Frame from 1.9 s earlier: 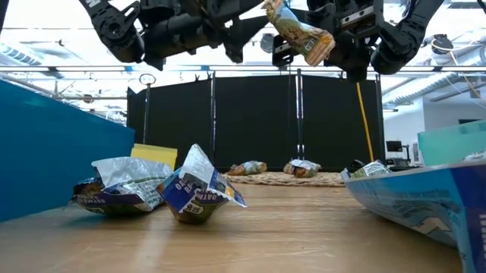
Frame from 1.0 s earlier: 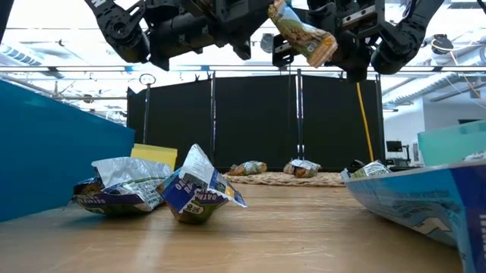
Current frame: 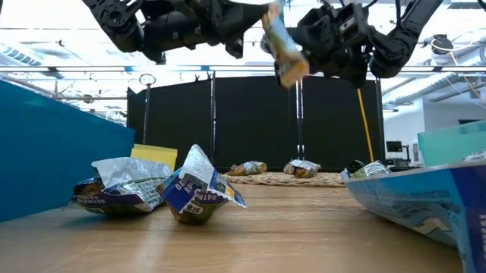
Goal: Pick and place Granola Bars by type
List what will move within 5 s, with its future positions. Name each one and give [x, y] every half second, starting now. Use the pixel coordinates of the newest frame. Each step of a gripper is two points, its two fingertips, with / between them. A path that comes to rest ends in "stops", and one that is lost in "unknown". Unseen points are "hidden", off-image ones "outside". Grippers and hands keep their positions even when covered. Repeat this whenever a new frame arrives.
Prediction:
orange granola bar: [284, 44] [229, 74] [172, 90] [163, 97] [162, 100] [161, 104] [159, 106] [159, 107] [156, 98] [134, 110] [121, 134]
robot's left gripper: [265, 8]/[265, 8] [229, 38]/[229, 38] [165, 62]/[165, 62] [155, 69]/[155, 69] [155, 74]/[155, 74] [154, 75]/[154, 75] [154, 79]/[154, 79] [154, 80]/[154, 80] [150, 75]/[150, 75] [132, 83]/[132, 83] [121, 122]/[121, 122]
robot's right gripper: [279, 31]/[265, 45] [293, 59]/[283, 73] [324, 72]/[322, 82] [354, 108]/[362, 111] [355, 112]/[363, 113] [358, 90]/[359, 90] [372, 82]/[365, 87] [397, 75]/[380, 84] [406, 69]/[386, 82] stops

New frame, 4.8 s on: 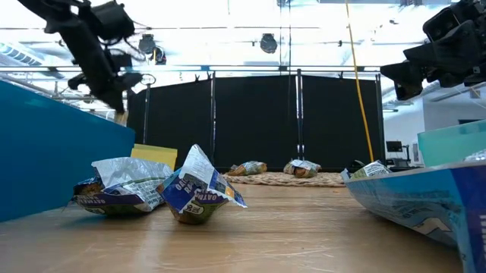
robot's left gripper: [124, 112]/[124, 112] [114, 136]/[114, 136] [108, 136]/[111, 136] [119, 129]/[126, 132] [181, 101]/[187, 98] [209, 63]/[213, 50] [233, 105]/[242, 99] [234, 144]/[245, 140] [227, 158]/[237, 157] [229, 162]/[240, 160] [230, 162]/[241, 160]

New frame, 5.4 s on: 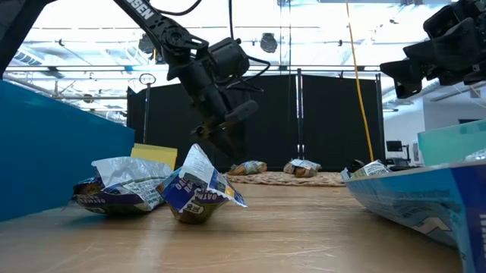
orange granola bar: [248, 168] [248, 168] [245, 169] [243, 150] [241, 120] [231, 100] [216, 97] [195, 88] [169, 88] [142, 92] [119, 102]
robot's left gripper: [237, 159]/[246, 157] [234, 173]/[243, 172] [235, 172]/[237, 172] [241, 150]/[241, 150] [236, 89]/[236, 89] [225, 67]/[225, 67] [212, 67]/[212, 67] [195, 53]/[195, 53] [163, 56]/[163, 56] [139, 60]/[139, 60] [116, 69]/[116, 69]

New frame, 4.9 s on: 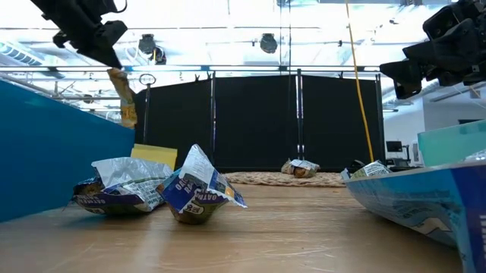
orange granola bar: [125, 99] [96, 114] [90, 139] hidden hidden hidden hidden hidden hidden hidden hidden
robot's left gripper: [122, 68]/[122, 68] [97, 82]/[97, 82] [92, 107]/[92, 107] [92, 117]/[94, 117] [126, 98]/[127, 97] [170, 39]/[170, 38] [171, 47]/[171, 46] [201, 64]/[201, 63] [187, 76]/[188, 74] [153, 77]/[153, 75] [138, 75]/[136, 73]

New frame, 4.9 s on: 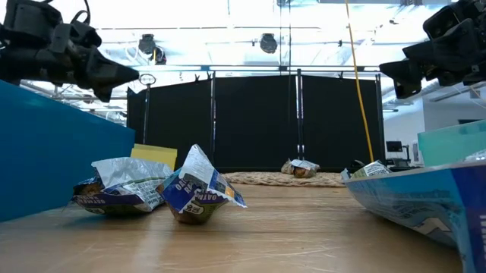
robot's left gripper: [140, 76]/[139, 74] [132, 81]/[131, 80] [132, 87]/[132, 86] [127, 88]/[127, 86] [127, 84]/[126, 83] stops
robot's right gripper: [405, 67]/[385, 80] [404, 28]/[383, 44] [404, 21]/[383, 37] [404, 27]/[383, 44] [371, 68]/[365, 80] [343, 86]/[346, 93] [330, 117]/[338, 122] [309, 133]/[318, 139] [279, 133]/[288, 135] [301, 133]/[312, 132] [301, 158]/[313, 158]

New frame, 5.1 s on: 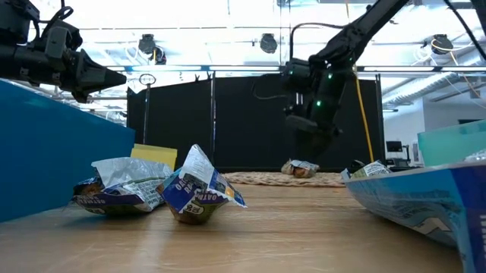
orange granola bar: [290, 168] [286, 168] [286, 168] [286, 168] [286, 168] [286, 168] [286, 168] [281, 167] [269, 153] [254, 122] [237, 88]
granola bar in silver-edged wrapper: [305, 169] [301, 169] [301, 169] [301, 169] [301, 169] [301, 169] [301, 169] [296, 169] [290, 169] stops
robot's left gripper: [127, 81]/[127, 80] [127, 81]/[127, 80] [127, 81]/[127, 80] [127, 81]/[127, 80] [127, 81]/[127, 80] [127, 81]/[127, 80] [127, 81]/[127, 80] [127, 81]/[127, 80] [127, 81]/[127, 80] [127, 81]/[127, 80] [128, 58]/[127, 56]
robot's right gripper: [299, 163]/[312, 163] [292, 160]/[304, 161] [281, 152]/[294, 155] [281, 157]/[295, 159] [281, 159]/[295, 161] [283, 160]/[296, 162] [284, 161]/[294, 163] [283, 174]/[289, 175] [274, 163]/[274, 163] [255, 114]/[255, 114] [237, 82]/[237, 82]

